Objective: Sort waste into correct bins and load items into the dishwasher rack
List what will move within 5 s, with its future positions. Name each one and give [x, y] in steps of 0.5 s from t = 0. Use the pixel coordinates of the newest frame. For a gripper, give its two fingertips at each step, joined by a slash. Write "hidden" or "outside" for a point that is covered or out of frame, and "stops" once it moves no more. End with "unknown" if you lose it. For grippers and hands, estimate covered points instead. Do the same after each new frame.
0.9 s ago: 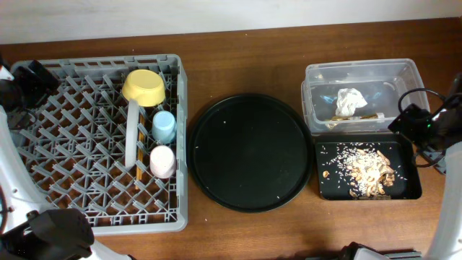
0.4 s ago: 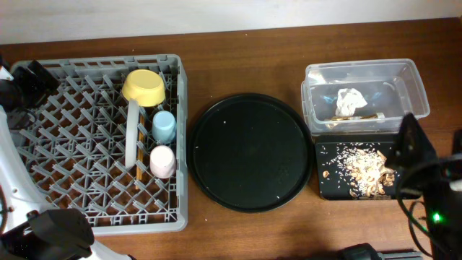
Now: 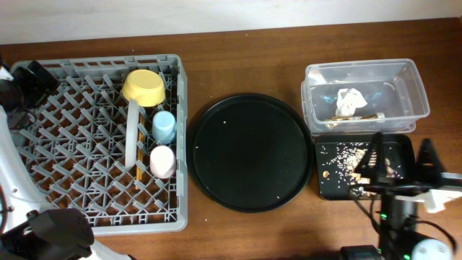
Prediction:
robot's left gripper: [29, 115]/[57, 83] [29, 115]/[57, 83] [29, 115]/[57, 83] [29, 115]/[57, 83] [4, 111]/[37, 75] [32, 169]/[87, 151] [53, 166]/[98, 153] [86, 161]/[125, 156] [109, 175]/[145, 166] stops
robot's right gripper: [378, 133]/[423, 138] [341, 144]/[378, 147] [329, 154]/[365, 154] stops

